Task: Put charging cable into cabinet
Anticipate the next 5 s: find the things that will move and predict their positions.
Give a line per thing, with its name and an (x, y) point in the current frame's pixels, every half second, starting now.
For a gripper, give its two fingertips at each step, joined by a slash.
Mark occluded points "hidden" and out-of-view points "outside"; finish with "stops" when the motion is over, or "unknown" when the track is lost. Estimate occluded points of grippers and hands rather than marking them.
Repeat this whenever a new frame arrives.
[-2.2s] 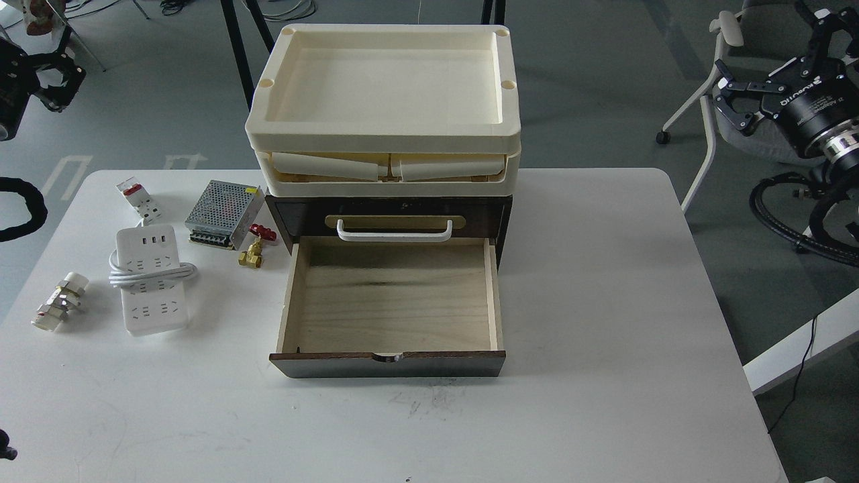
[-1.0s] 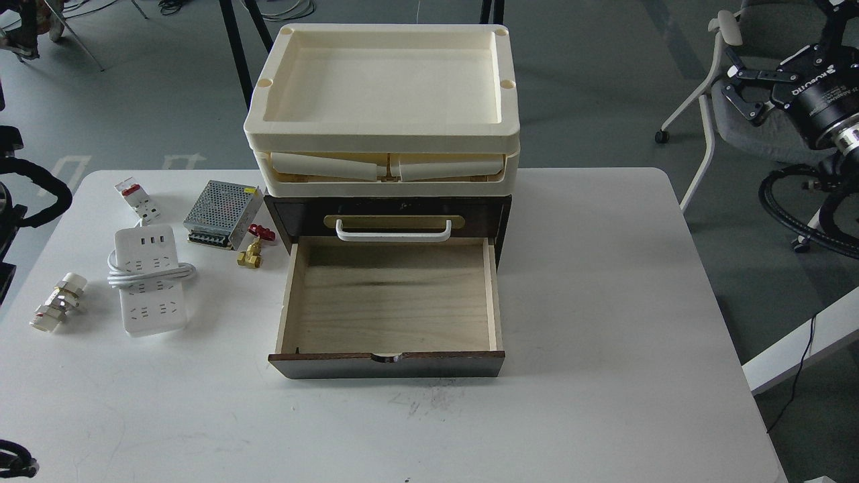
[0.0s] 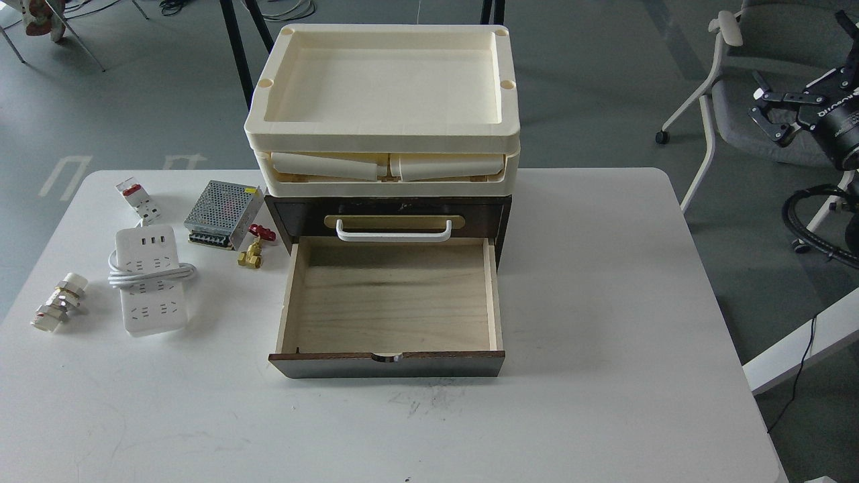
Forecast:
white power strip with wrapped cable: (152, 279) (152, 279) (152, 279) (152, 279) (152, 279) (152, 279) (152, 279) (151, 279) (147, 282) (131, 267) (91, 229)
robot's left gripper: outside (228, 134)/(190, 120) (147, 357)/(103, 327) (171, 308)/(129, 276) (187, 277)/(143, 250) (181, 285)/(139, 256) (171, 288)/(135, 264) (162, 294)/(138, 276) (149, 288)/(139, 280) (148, 268)/(148, 268) (57, 214)/(57, 214)
robot's right gripper: (846, 7)/(764, 63) (858, 20)/(777, 74) (858, 35)/(777, 87) outside/(781, 89) outside/(780, 92) (858, 45)/(780, 96) (858, 49)/(779, 99) (858, 51)/(780, 102) stops

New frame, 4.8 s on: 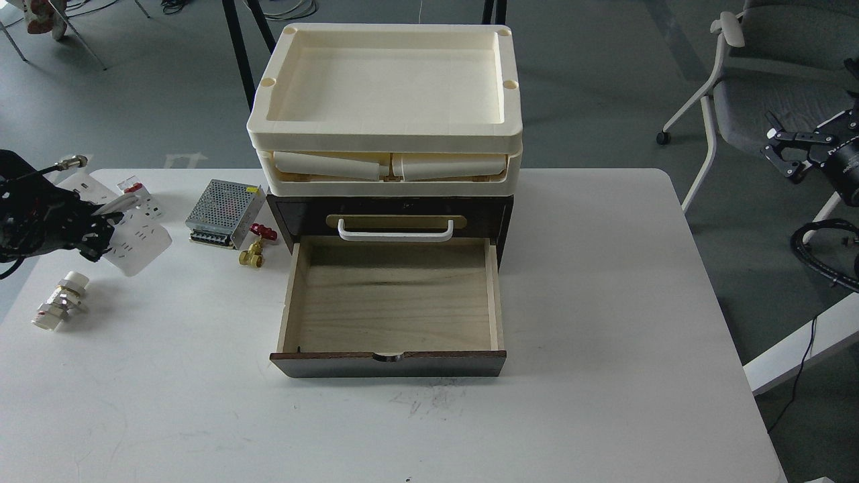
white power strip with wrapped cable: (109, 221) (51, 245) (254, 255) (341, 252) (357, 276) (370, 289) (388, 300) (395, 319) (378, 309) (360, 296) (369, 296)
wooden drawer with dark front: (389, 306) (389, 306) (389, 306) (389, 306) (389, 306) (388, 310) (386, 316) (380, 324) stops
robot's left gripper: (102, 219)/(102, 219) (32, 231)/(32, 231) (221, 237)/(221, 237) (321, 236)/(321, 236) (341, 264)/(341, 264) (342, 275)/(342, 275) (367, 287)/(366, 289) (386, 295)/(378, 317) (386, 271)/(382, 308) (280, 200)/(291, 243) (200, 163)/(221, 211)
robot's right gripper: (857, 58)/(779, 108) (855, 58)/(777, 108) outside/(784, 115) outside/(791, 122) outside/(790, 123) outside/(791, 127) outside/(791, 131) outside/(796, 134) outside/(797, 139) stops

